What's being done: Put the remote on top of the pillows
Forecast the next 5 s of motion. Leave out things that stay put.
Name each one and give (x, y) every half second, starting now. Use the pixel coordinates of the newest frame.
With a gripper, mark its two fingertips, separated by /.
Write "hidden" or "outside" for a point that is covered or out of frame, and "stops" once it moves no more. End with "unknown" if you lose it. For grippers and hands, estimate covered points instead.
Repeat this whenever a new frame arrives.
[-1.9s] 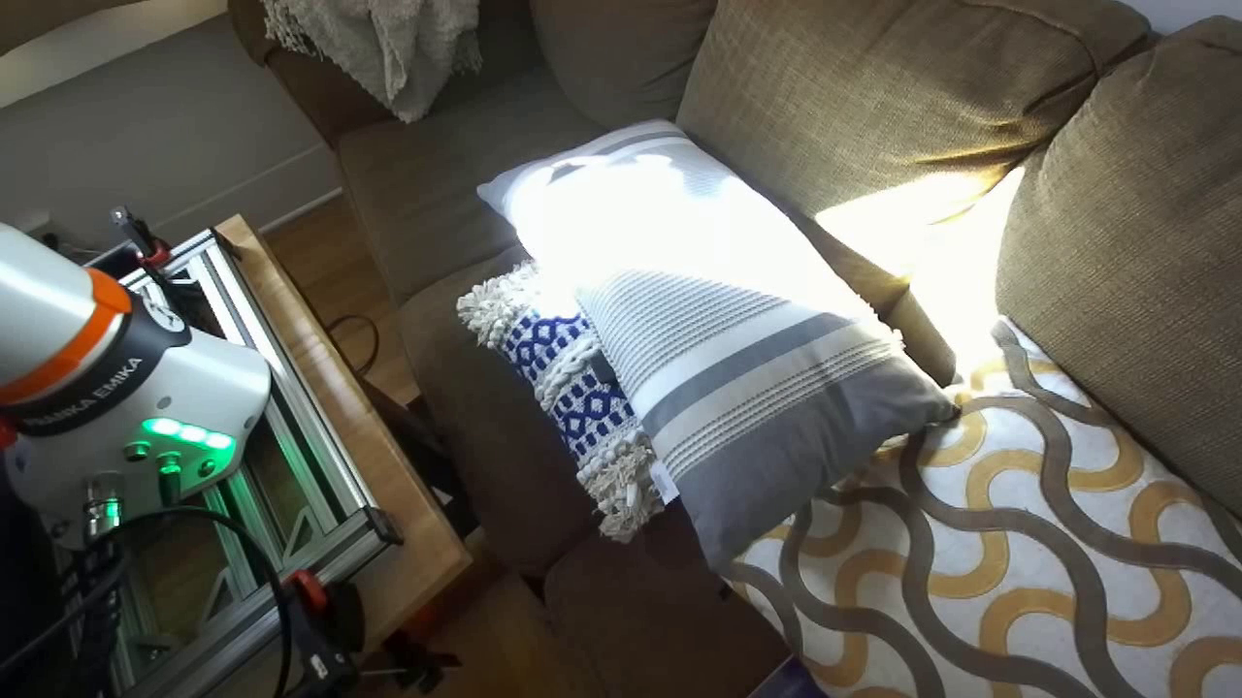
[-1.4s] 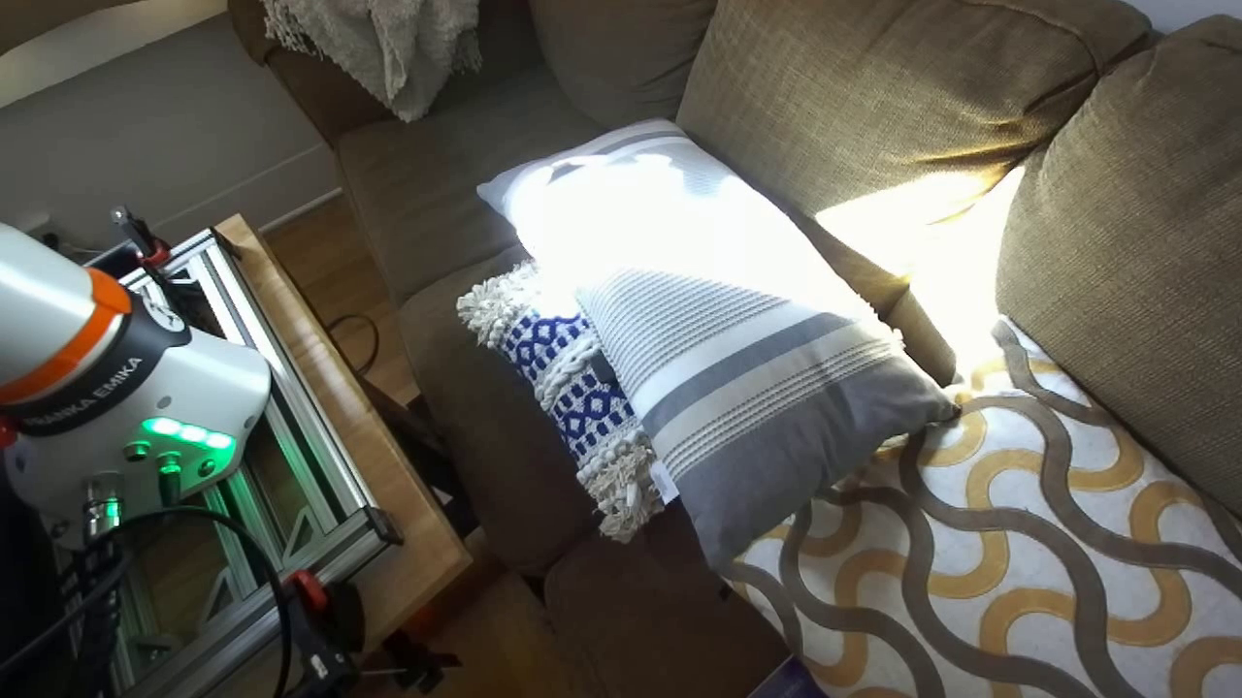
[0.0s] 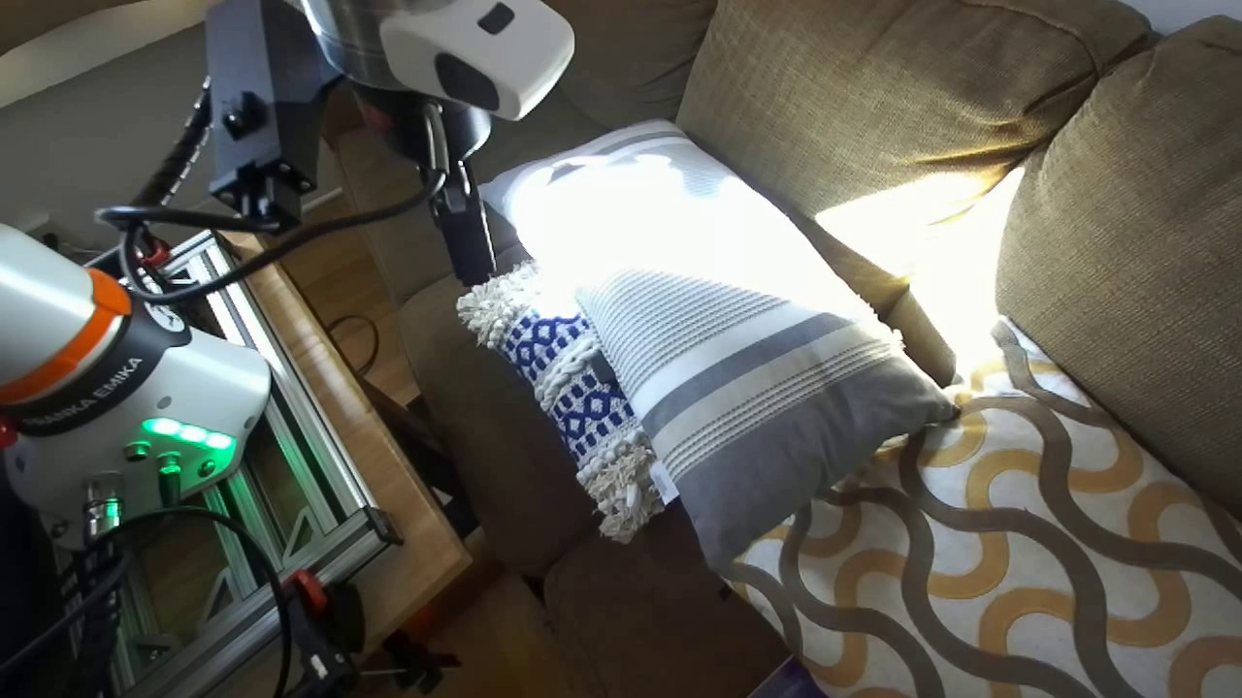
gripper: (476, 278)/(451, 202) (491, 289)/(467, 214) (498, 290)/(471, 220) (544, 310)/(512, 251) (577, 333)/(548, 277) (568, 359)/(544, 305) (570, 390)/(547, 337) (567, 393)/(544, 340) (586, 397)/(564, 345) (602, 391)/(577, 342) (615, 387)/(589, 340)

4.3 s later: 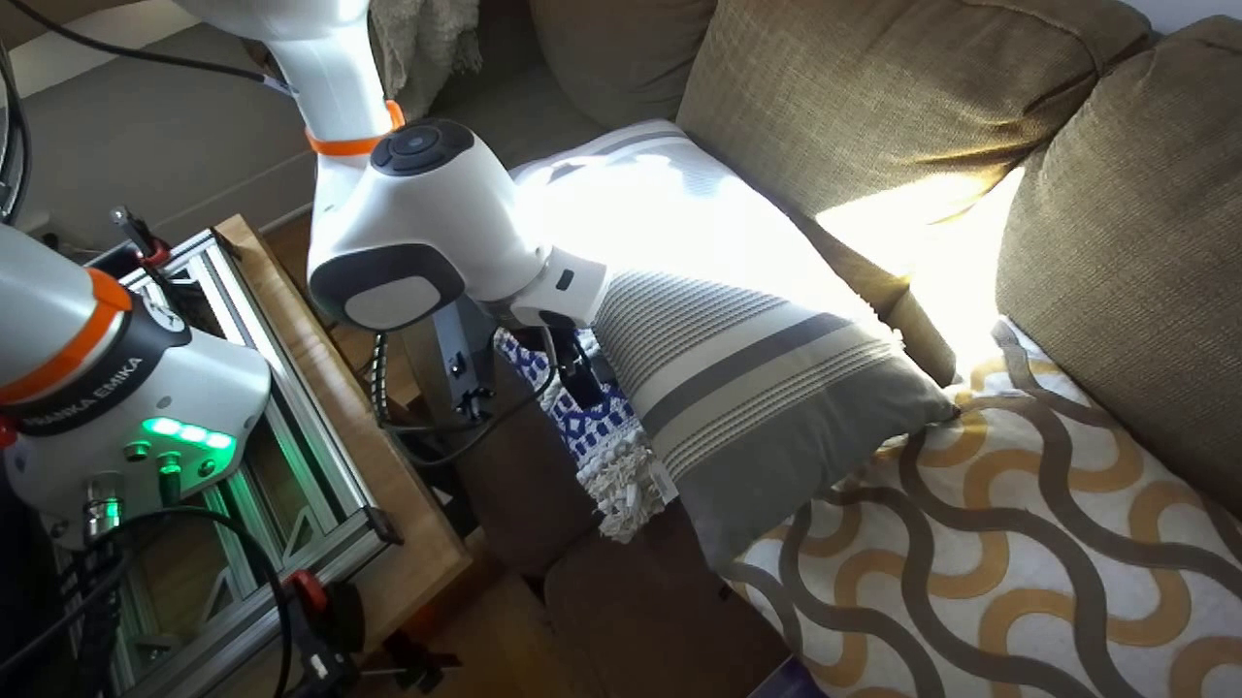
black remote control: (652, 364) (652, 364) (652, 364) (652, 364) (652, 364) (652, 364) (647, 367) (640, 370) (618, 373) (602, 378) (589, 383)
gripper: (596, 395)/(572, 345) (610, 387)/(585, 339) (622, 385)/(596, 340) (628, 379)/(607, 342) (627, 373)/(614, 348) (622, 370)/(613, 343) (606, 372)/(604, 343) (588, 377)/(593, 346) (572, 377)/(581, 346) (557, 372)/(571, 342) (536, 370)/(553, 340)

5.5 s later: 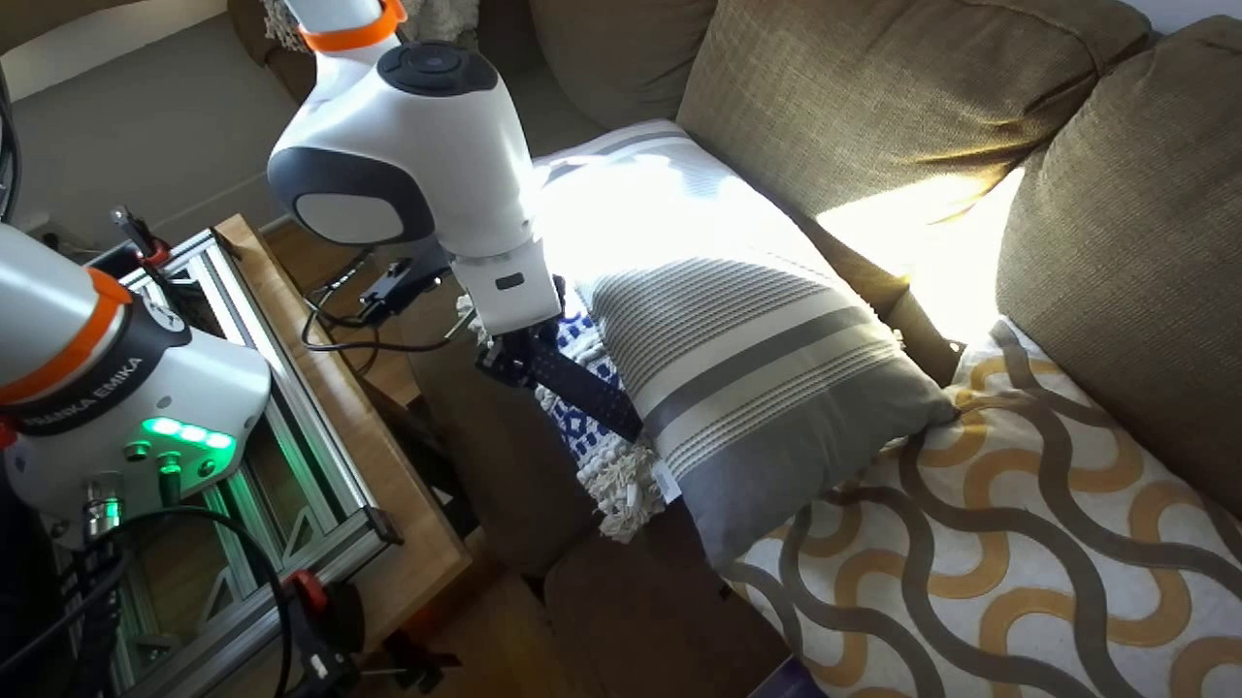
black remote control: (584, 392) (576, 399) (568, 406) (562, 395) (558, 371) (573, 329) (619, 271) (641, 257) (655, 265) (679, 271) (685, 291)
gripper: (530, 380)/(548, 350) (511, 393)/(532, 364) (503, 395)/(524, 366) (484, 394)/(506, 366) (454, 389)/(477, 366) (499, 327)/(511, 309) (574, 286)/(566, 265) (599, 288)/(580, 264) (617, 302)/(595, 277) (648, 305)/(623, 279) (660, 319)/(636, 293)

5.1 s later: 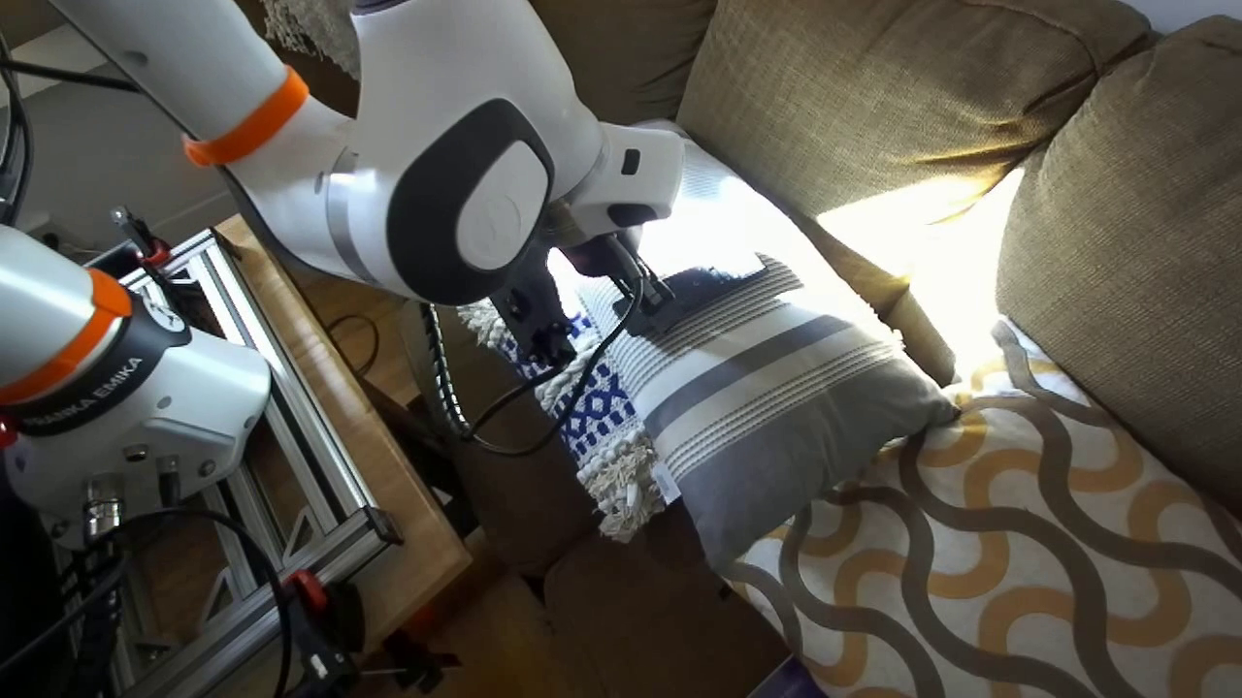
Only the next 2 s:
gripper: (667, 322)/(639, 293) (674, 303)/(627, 255) (660, 269)/(623, 209) (662, 218)/(641, 149) (675, 162)/(666, 78)

